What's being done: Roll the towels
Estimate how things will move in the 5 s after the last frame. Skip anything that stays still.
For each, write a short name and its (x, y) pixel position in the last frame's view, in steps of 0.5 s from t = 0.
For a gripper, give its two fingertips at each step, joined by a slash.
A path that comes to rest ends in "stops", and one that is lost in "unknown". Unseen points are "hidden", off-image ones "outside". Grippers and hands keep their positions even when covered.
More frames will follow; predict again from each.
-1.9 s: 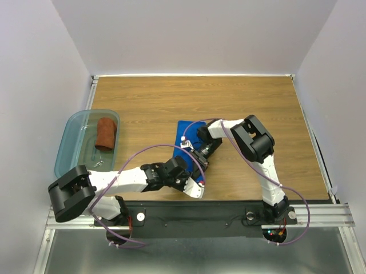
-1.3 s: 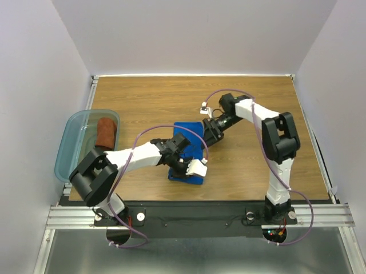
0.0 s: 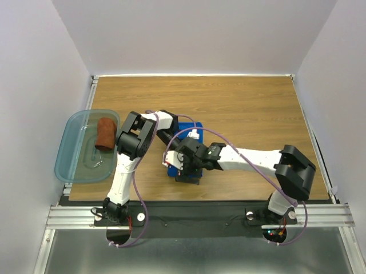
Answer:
robot's left gripper: (186, 171)/(186, 171) (185, 169)/(185, 170) (168, 141)/(168, 145) (153, 125)/(157, 135) (179, 167)/(176, 181) (182, 170)/(180, 178) (184, 173)/(184, 175) (185, 168)/(185, 170) (185, 166)/(185, 167) (185, 165)/(185, 166) (183, 161)/(184, 164)
robot's right gripper: (188, 179)/(189, 162) (189, 170)/(189, 170) (191, 174)/(191, 173) (189, 174)/(190, 174) (189, 175)/(189, 174) (190, 174)/(190, 174) (191, 160)/(195, 157) (211, 136)/(219, 126) (198, 166)/(202, 148) (188, 175)/(188, 158) (188, 169)/(188, 164)

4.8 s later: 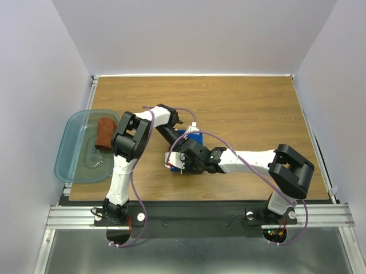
blue towel: (188, 152) (189, 156) (189, 159) stops
robot's left gripper: (184, 164)/(185, 165) (171, 142)/(173, 149) (139, 94)/(151, 111) (166, 151)/(167, 172) (180, 164)/(176, 181) (183, 165)/(181, 176) (185, 170)/(183, 177) (186, 167)/(185, 173) (186, 164)/(186, 166) (186, 163)/(186, 164) (185, 162)/(185, 163)
robot's right gripper: (188, 167)/(188, 163) (188, 171)/(189, 166) (188, 173)/(189, 169) (187, 171)/(188, 170) (187, 171)/(188, 171) (188, 171)/(188, 171) (190, 166)/(193, 164) (208, 122)/(217, 114) (224, 135)/(234, 120) (195, 166)/(198, 148) (193, 169)/(193, 159)

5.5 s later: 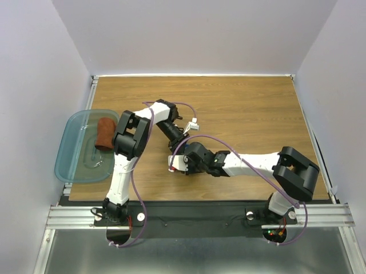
robot's left gripper: (183, 159)/(184, 161) (165, 132)/(166, 135) (148, 116)/(151, 124) (168, 156)/(165, 174) (182, 156)/(178, 171) (187, 155)/(183, 169) (188, 158)/(185, 166) stops
robot's right gripper: (192, 166)/(192, 161) (192, 169)/(192, 164) (190, 167)/(191, 163) (191, 162)/(192, 161) (191, 165)/(191, 165) (190, 166)/(190, 166) (191, 165)/(191, 166) (199, 142)/(203, 143) (211, 145)/(216, 143) (199, 154)/(205, 153) (198, 154)/(200, 154)

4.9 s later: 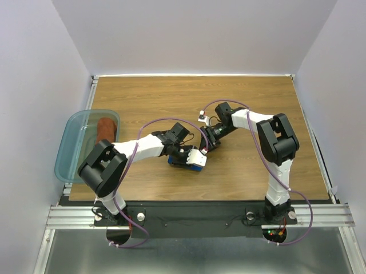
blue towel: (186, 162) (186, 162) (186, 162) (186, 162) (186, 163) (185, 163) (187, 161) (188, 155) (177, 145) (140, 115) (91, 108)
robot's left gripper: (187, 158)/(185, 166) (187, 158)/(185, 166) (187, 158)/(185, 166) (185, 157)/(182, 168) (180, 156)/(176, 172) (186, 154)/(182, 170) (192, 150)/(188, 163) (191, 153)/(188, 162) (183, 145)/(184, 152) (146, 110)/(153, 113) (76, 100)/(86, 101)
robot's right gripper: (198, 155)/(201, 155) (197, 152)/(197, 152) (192, 161)/(192, 161) (192, 164)/(192, 164) (191, 164)/(191, 164) (190, 162)/(190, 162) (191, 159)/(191, 159) (204, 145)/(205, 146) (224, 129)/(229, 135) (229, 127)/(236, 133) (230, 125)/(237, 131)

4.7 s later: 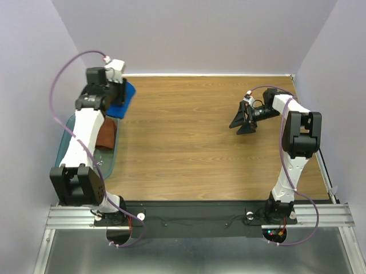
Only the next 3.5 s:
blue towel: (121, 100) (70, 114) (74, 130) (80, 136) (81, 134) stops
robot's left gripper: (117, 95)/(126, 97) (67, 112)/(77, 113) (70, 129)/(79, 130) (83, 131)/(90, 133) (82, 129)/(90, 131) (80, 128)/(94, 131) (67, 97)/(85, 101) (140, 92)/(156, 102)
robot's right gripper: (230, 128)/(237, 134) (231, 123)/(238, 129) (231, 125)/(239, 131) (232, 126)/(240, 132) (232, 126)/(240, 132) (232, 124)/(240, 130) (233, 120)/(241, 125) (240, 119)/(252, 119)

